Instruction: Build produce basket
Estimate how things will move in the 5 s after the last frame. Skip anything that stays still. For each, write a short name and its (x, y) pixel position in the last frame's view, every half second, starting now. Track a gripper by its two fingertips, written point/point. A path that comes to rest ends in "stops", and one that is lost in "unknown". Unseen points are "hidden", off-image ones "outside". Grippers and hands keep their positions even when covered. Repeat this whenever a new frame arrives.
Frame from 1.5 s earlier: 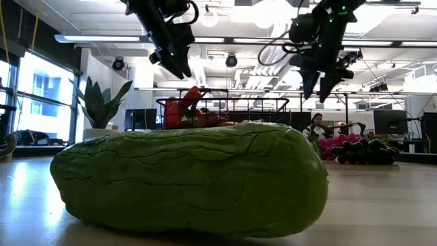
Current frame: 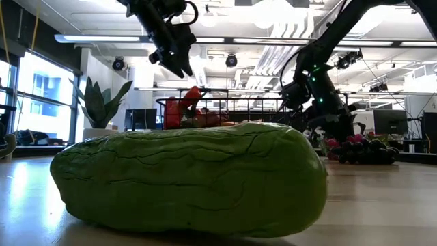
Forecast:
red grape bunch: (337, 147) (328, 130) (319, 112) (302, 96) (275, 81) (259, 86) (252, 104) (255, 116) stops
robot's left gripper: (180, 74)/(188, 73) (180, 74)/(188, 73) (175, 78)/(182, 77) (165, 83)/(172, 83) (164, 80)/(171, 80) (166, 80)/(172, 80) (166, 80)/(172, 80) (166, 80)/(172, 80) (168, 80)/(173, 80) (158, 73)/(161, 68) (132, 63)/(133, 53)
robot's right gripper: (347, 147)/(353, 143) (348, 142)/(349, 141) (336, 119)/(336, 119) (302, 80)/(302, 80) (278, 63)/(278, 63) (253, 84)/(253, 84) (253, 103)/(253, 103) (254, 95)/(263, 99) (266, 72)/(276, 78) (270, 61)/(280, 70) (274, 64)/(284, 71)

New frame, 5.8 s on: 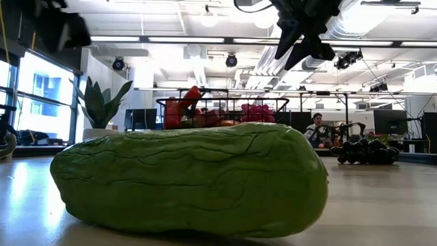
dark green cucumber: (3, 148) (3, 148) (3, 148) (2, 148) (1, 148) (14, 141) (74, 111) (153, 74) (189, 66) (192, 82) (195, 98)
robot's left gripper: (77, 65)/(64, 41) (26, 74)/(12, 45) outside outside outside outside (119, 127)/(123, 121) (185, 75)/(190, 68) (198, 69)/(203, 64) (194, 89)/(199, 85) (200, 97)/(205, 94)
robot's right gripper: (277, 60)/(285, 69) (278, 61)/(286, 70) (279, 62)/(287, 70) (281, 63)/(288, 72) (283, 64)/(290, 72) (283, 63)/(290, 72) (286, 56)/(292, 66) (290, 51)/(295, 62) (286, 53)/(295, 63) (283, 56)/(293, 65) (282, 57)/(293, 65)

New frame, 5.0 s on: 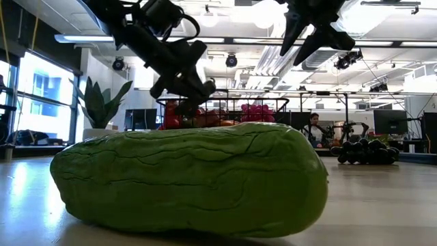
dark green cucumber: (195, 98) (199, 98) (195, 106) stops
robot's left gripper: (200, 97)/(205, 94) (202, 93)/(211, 88) (204, 76)/(214, 73) (184, 69)/(192, 71) (162, 83)/(170, 83) (163, 86)/(168, 84) (166, 84)/(172, 81) (168, 83)/(174, 80) (170, 82)/(176, 77) stops
robot's right gripper: (282, 57)/(293, 65) (282, 57)/(293, 65) (282, 57)/(293, 65) (282, 57)/(293, 65) (285, 57)/(297, 66) (328, 46)/(341, 57) (415, 30)/(430, 42) outside outside outside outside

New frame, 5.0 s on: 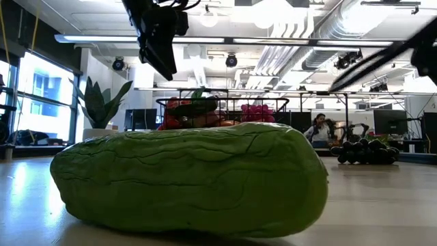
black grape bunch with leaf: hidden hidden (399, 118) (303, 73) (251, 65) (250, 77) (255, 84) (253, 98) (243, 111) (240, 113) (240, 113)
robot's left gripper: (172, 80)/(176, 76) (173, 80)/(175, 76) (173, 80)/(174, 77) (172, 81)/(173, 80) (172, 81)/(173, 80) (171, 82)/(173, 79) (171, 82)/(174, 79) (171, 82)/(174, 79) (171, 82)/(173, 79) (176, 74)/(174, 67) (175, 55)/(167, 41)
robot's right gripper: outside outside (401, 147)/(407, 148) (267, 87)/(271, 90) (230, 68)/(232, 71) (233, 80)/(235, 82) (241, 90)/(243, 92) (242, 91)/(248, 97) (240, 78)/(251, 87) (241, 72)/(253, 82) (248, 60)/(259, 71)

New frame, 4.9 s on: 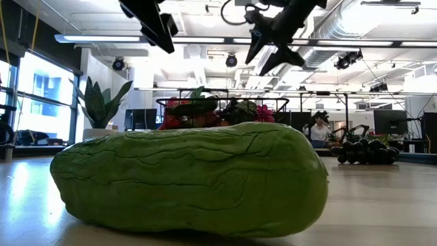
light green wrinkled gourd: (191, 180) (191, 180) (191, 180) (193, 180) (194, 180) (195, 180) (215, 153) (236, 126) (234, 59) (224, 56) (217, 67)
robot's left gripper: (178, 59)/(172, 48) (174, 43)/(162, 20) (206, 42)/(189, 11) (203, 94)/(172, 66) (207, 134)/(168, 107) (204, 194)/(161, 187) (214, 188)/(192, 194) (215, 162)/(205, 158) (226, 82)/(224, 76) (214, 65)/(215, 64) (206, 67)/(208, 69)
robot's right gripper: (246, 66)/(258, 77) (266, 44)/(277, 56) (276, 40)/(287, 52) (277, 43)/(288, 54) (278, 44)/(289, 54) (279, 46)/(290, 55) (280, 46)/(290, 55) (280, 46)/(291, 56) (280, 48)/(291, 57) stops

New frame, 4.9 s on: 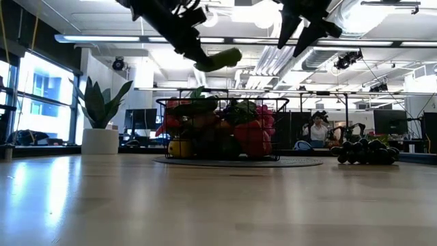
light green wrinkled gourd: (218, 60) (215, 96) (213, 103) (212, 108) stops
black grape bunch with leaf: (365, 152) (365, 152) (365, 152) (365, 152) (365, 152) (365, 152) (365, 152) (366, 151) (366, 151) (363, 136) (330, 90)
robot's left gripper: (208, 64)/(210, 65) (205, 93)/(206, 96) (204, 97)/(204, 102) (202, 96)/(203, 102) (201, 78)/(203, 84) (201, 76)/(204, 81) (198, 61)/(204, 63) (196, 57)/(203, 57) (195, 58)/(201, 59) (195, 58)/(200, 60) (193, 59)/(198, 62)
robot's right gripper: (279, 50)/(292, 57) (279, 50)/(294, 56) (281, 51)/(296, 58) (301, 60)/(320, 65) (334, 81)/(353, 82) (362, 101)/(369, 101) (367, 139)/(356, 134) (375, 161)/(364, 155) (369, 159)/(368, 158) (362, 144)/(362, 144) (325, 97)/(326, 97)

